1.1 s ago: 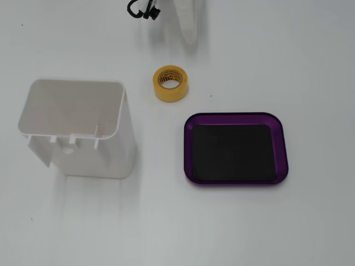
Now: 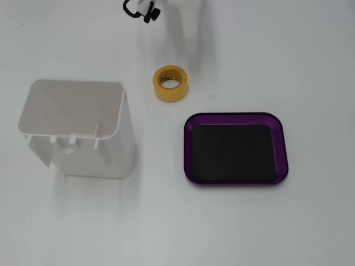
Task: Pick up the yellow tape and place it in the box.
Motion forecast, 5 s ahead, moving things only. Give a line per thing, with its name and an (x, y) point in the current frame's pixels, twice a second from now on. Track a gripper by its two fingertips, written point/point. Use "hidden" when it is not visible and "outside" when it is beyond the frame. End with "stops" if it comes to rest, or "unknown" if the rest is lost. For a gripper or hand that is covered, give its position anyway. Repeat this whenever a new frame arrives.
yellow tape roll: (170, 84) (160, 93) (156, 96) (156, 96) (156, 87) (153, 84) (152, 83) (152, 82) (155, 81) (160, 74) (162, 61)
white robot gripper: (191, 50)/(192, 49) (175, 65)/(176, 71) (169, 77)/(170, 80) (170, 86)/(170, 82) (167, 91)/(169, 76) (158, 86)/(162, 73) (152, 78)/(157, 70) (147, 74)/(152, 68) (152, 77)/(156, 68) (162, 74)/(164, 67) (162, 59)/(163, 58)

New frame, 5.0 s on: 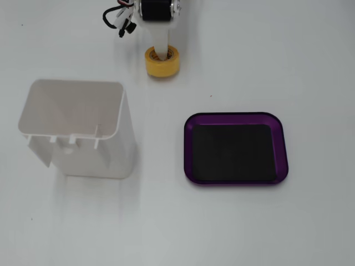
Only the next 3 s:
yellow tape roll: (162, 61) (219, 73) (233, 105) (236, 130) (236, 145) stops
white robot gripper: (162, 59)/(163, 58) (218, 69)/(217, 68) (232, 101)/(231, 99) (238, 89)/(238, 97) (232, 71)/(233, 84) (211, 61)/(212, 68) (190, 52)/(191, 51)

